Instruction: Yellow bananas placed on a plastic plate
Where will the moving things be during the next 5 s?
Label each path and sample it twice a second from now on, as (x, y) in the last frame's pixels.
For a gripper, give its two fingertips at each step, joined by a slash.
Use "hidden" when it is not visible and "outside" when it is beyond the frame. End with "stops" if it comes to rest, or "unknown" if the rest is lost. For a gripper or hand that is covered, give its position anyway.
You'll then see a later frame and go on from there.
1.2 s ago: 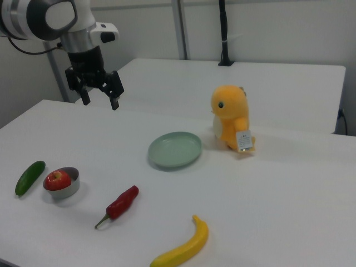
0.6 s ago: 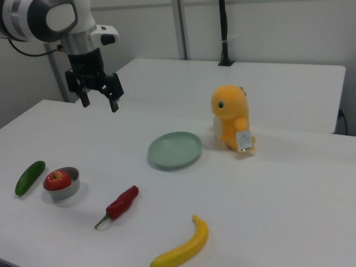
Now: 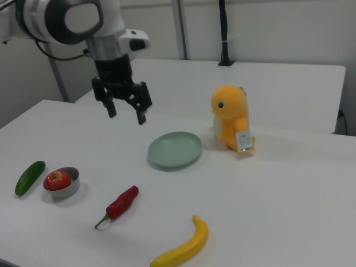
yellow banana: (185, 249) (185, 249) (185, 249) (185, 249) (185, 249) (184, 249) (183, 248) (183, 226) (184, 186) (177, 153) (177, 142)
gripper: (141, 122)/(114, 116) (171, 178)/(144, 165) (196, 220)/(171, 205) (205, 236)/(180, 221) (208, 244)/(182, 229) (205, 248)/(186, 237) (200, 246)/(191, 242) (203, 238)/(195, 234) (204, 184)/(195, 181) (190, 146)/(183, 142) (189, 137)/(183, 134)

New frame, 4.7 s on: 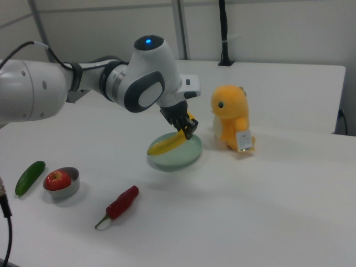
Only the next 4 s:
yellow banana: (175, 140) (178, 143) (180, 146) (180, 151) stops
gripper: (188, 138)/(182, 134) (190, 139)/(184, 135) (190, 145)/(185, 142) (192, 145)/(179, 136) (191, 127)/(174, 116) (159, 118)/(140, 106) (119, 110)/(98, 99) (97, 111)/(75, 103) (108, 115)/(84, 109)

